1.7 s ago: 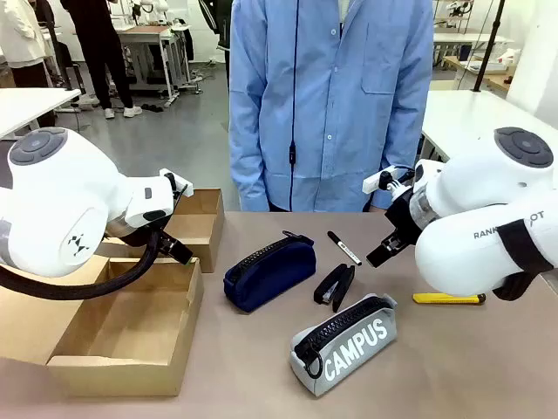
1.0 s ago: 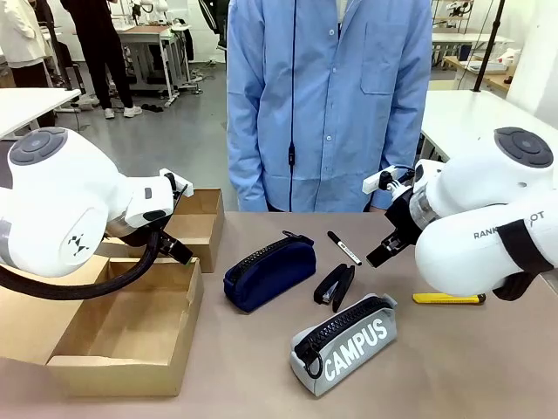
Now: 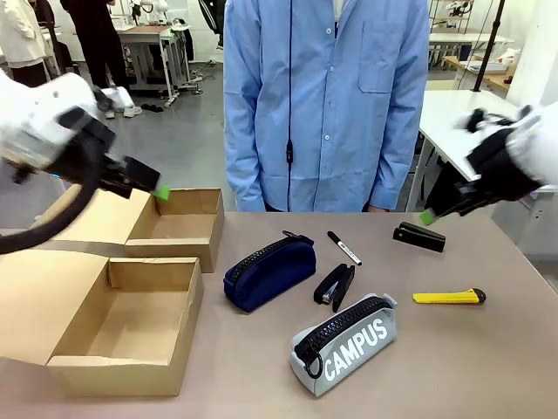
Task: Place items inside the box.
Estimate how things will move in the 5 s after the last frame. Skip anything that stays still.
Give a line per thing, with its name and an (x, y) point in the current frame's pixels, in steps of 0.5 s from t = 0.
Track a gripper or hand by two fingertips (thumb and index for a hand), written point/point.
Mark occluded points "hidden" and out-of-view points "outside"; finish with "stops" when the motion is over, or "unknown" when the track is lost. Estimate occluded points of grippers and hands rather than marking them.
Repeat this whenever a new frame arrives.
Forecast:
grey CAMPUS pencil case: (344, 344) (344, 344) (344, 344) (344, 344) (344, 344) (344, 344) (342, 309) (323, 221) (247, 182) (199, 193) (182, 213)
hand on the left: outside outside outside outside outside outside (252, 213)/(247, 224) (274, 177)/(266, 192) (243, 153)/(227, 169) (204, 171)/(185, 180) (188, 205)/(166, 207)
hand on the right: (366, 223)/(372, 234) (365, 223)/(371, 234) (363, 224)/(368, 236) (354, 233)/(358, 247) (345, 241)/(347, 257) (337, 272)/(336, 292) (336, 274)/(330, 294) (323, 190)/(311, 198) (317, 157)/(311, 164) (336, 174)/(338, 184) (355, 206)/(359, 217)
robot's left gripper: (171, 196)/(138, 193) (15, 216)/(20, 236) outside outside stops
robot's right gripper: (459, 214)/(425, 219) outside outside outside outside outside outside outside outside outside outside

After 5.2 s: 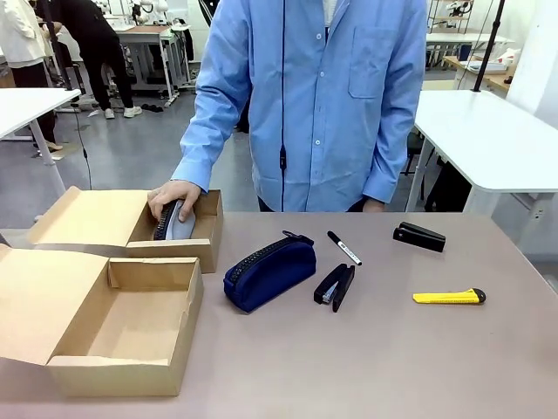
black stapler: (335, 286) (335, 286) (335, 286) (335, 286) (335, 286) (335, 286) (337, 281) (316, 201) (272, 170) (195, 179) (165, 213)
black stapler: (419, 237) (419, 237) (419, 237) (419, 237) (420, 236) (420, 236) (422, 234) (454, 232) (505, 245) (497, 263) (493, 267)
hand on the left: (182, 219)/(158, 218) outside outside outside outside outside outside (290, 160)/(291, 186) (275, 169)/(262, 183) (197, 175)/(177, 181) (173, 205)/(156, 220)
hand on the right: (363, 219)/(368, 230) (356, 217)/(361, 228) (352, 216)/(357, 227) (352, 217)/(357, 228) (345, 230)/(353, 242) (330, 259)/(347, 275) (327, 269)/(352, 287) (308, 189)/(327, 209) (301, 162)/(306, 176) (341, 199)/(348, 208) (353, 215)/(359, 225)
robot's right gripper: outside (508, 211)/(488, 218) (480, 212)/(460, 220) (459, 218)/(442, 227) (436, 224)/(422, 235) (429, 235)/(422, 243) (431, 236)/(425, 241) (449, 237)/(443, 240) (516, 251)/(515, 254) (498, 271)/(504, 273) (506, 270)/(511, 272)

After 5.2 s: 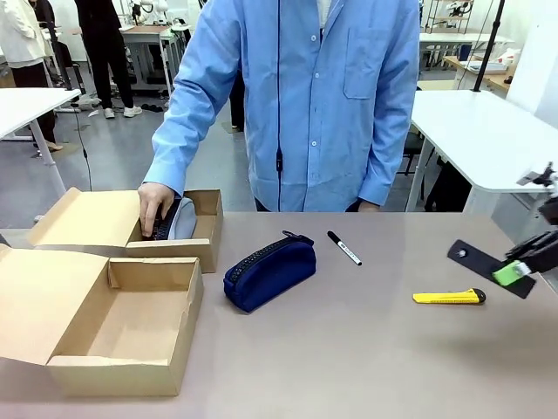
black stapler: (491, 269) (341, 249) (194, 288) (180, 278) (149, 263) (127, 274) (117, 291) (115, 325) (118, 334) (120, 343) (122, 348)
yellow utility knife: (449, 297) (449, 297) (449, 297) (449, 297) (449, 297) (449, 297) (449, 297) (449, 297) (448, 296) (448, 296) (441, 283)
hand on the left: (164, 217)/(147, 235) (159, 206)/(148, 216) (269, 178)/(261, 188) outside outside outside outside outside outside outside outside
hand on the right: (357, 221)/(363, 231) (357, 221)/(363, 231) outside outside outside (350, 220)/(356, 230) (348, 221)/(353, 231) (360, 223)/(365, 233) (389, 249)/(395, 261) (418, 276)/(424, 289) (437, 281)/(441, 293)
robot's right gripper: (492, 277)/(499, 279) (351, 268)/(348, 255) (209, 307)/(192, 297) (214, 299)/(198, 287) (152, 274)/(131, 259) (132, 292)/(112, 278) (121, 306)/(99, 293) (125, 307)/(91, 287) (131, 303)/(84, 275) (136, 302)/(88, 272) (216, 322)/(171, 292)

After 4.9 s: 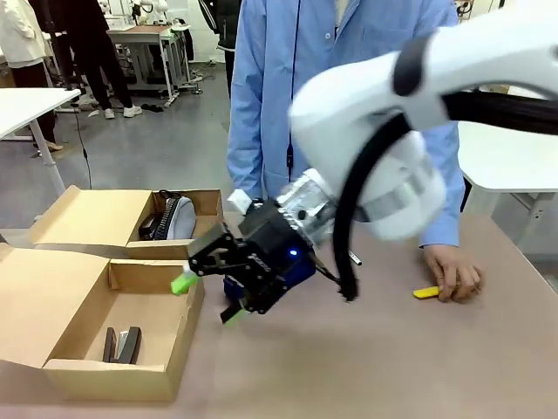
yellow utility knife: (445, 289) (427, 260) hidden (292, 159) (199, 195) (201, 225) stops
hand on the left: outside outside (306, 168)/(295, 185) (293, 155)/(304, 173) (201, 191)/(194, 208) (203, 219)/(199, 233) (229, 201)/(224, 215) (266, 182)/(265, 194) outside outside outside
hand on the right: (440, 286)/(443, 299) (425, 262)/(432, 267) outside (317, 169)/(310, 179) (359, 208)/(364, 220) outside outside outside outside (349, 225)/(355, 236) (341, 230)/(351, 240)
robot's right gripper: (215, 321)/(170, 291) (188, 323)/(141, 291) (226, 340)/(179, 303) (244, 331)/(201, 292) (357, 264)/(357, 216) (523, 272)/outside (542, 296)/outside (539, 292)/outside (539, 293)/outside (494, 308)/(519, 275) (490, 283)/(499, 284)

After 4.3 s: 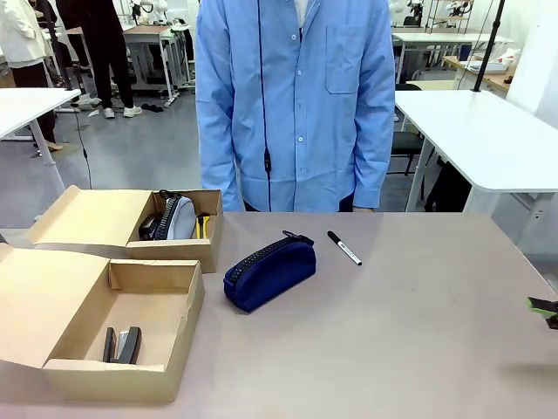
black and white marker: (344, 248) (344, 248) (344, 248) (344, 248) (319, 211) (294, 175) (239, 198) (205, 223) (210, 230) stops
hand on the left: outside outside outside outside outside (283, 166)/(295, 182) (241, 197)/(239, 208) (222, 206)/(213, 215) (262, 187)/(256, 196) outside outside
hand on the right: (352, 223)/(357, 234) (344, 228)/(353, 238) (337, 233)/(348, 243) (329, 237)/(343, 247) (309, 204)/(318, 214) (290, 171)/(294, 181) (326, 197)/(330, 208) (356, 222)/(361, 232) outside outside outside
robot's right gripper: (526, 303)/outside (476, 307)/(484, 294) (485, 289)/(495, 291) (409, 234)/(422, 265) (491, 243)/(508, 271) outside outside (448, 185)/(455, 221) (320, 208)/(337, 244) (324, 223)/(345, 258) (266, 241)/(288, 275)

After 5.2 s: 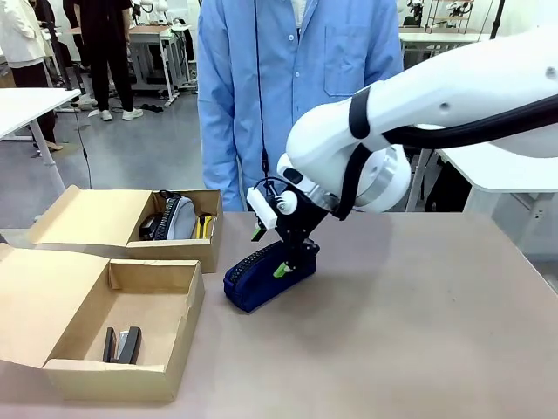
navy blue pencil case: (270, 271) (290, 276) (309, 281) (357, 286) (412, 291) (467, 296) (387, 291) (334, 302) (340, 298) (318, 284) (158, 252)
cardboard box with lid: (144, 229) (144, 229) (144, 229) (153, 228) (164, 228) (175, 227) stops
hand on the left: outside outside (116, 168)/(119, 188) (145, 175)/(144, 188) (182, 183)/(176, 188) (219, 190)/(208, 189) (226, 188)/(212, 190) (242, 186)/(235, 193) outside outside outside
hand on the right: outside outside (194, 224)/(186, 237) (197, 224)/(192, 239) (201, 223)/(200, 241) (206, 222)/(208, 243) (215, 223)/(218, 247) (263, 205)/(269, 215) outside outside outside
robot's right gripper: (256, 242)/(276, 275) (260, 269)/(265, 275) (290, 276)/(296, 282) (409, 319)/(412, 322) (457, 285)/(458, 288) (456, 285)/(458, 288) (389, 262)/(390, 263) (321, 283)/(321, 283) (327, 280)/(326, 279) (311, 272)/(310, 271) (150, 241)/(147, 237)

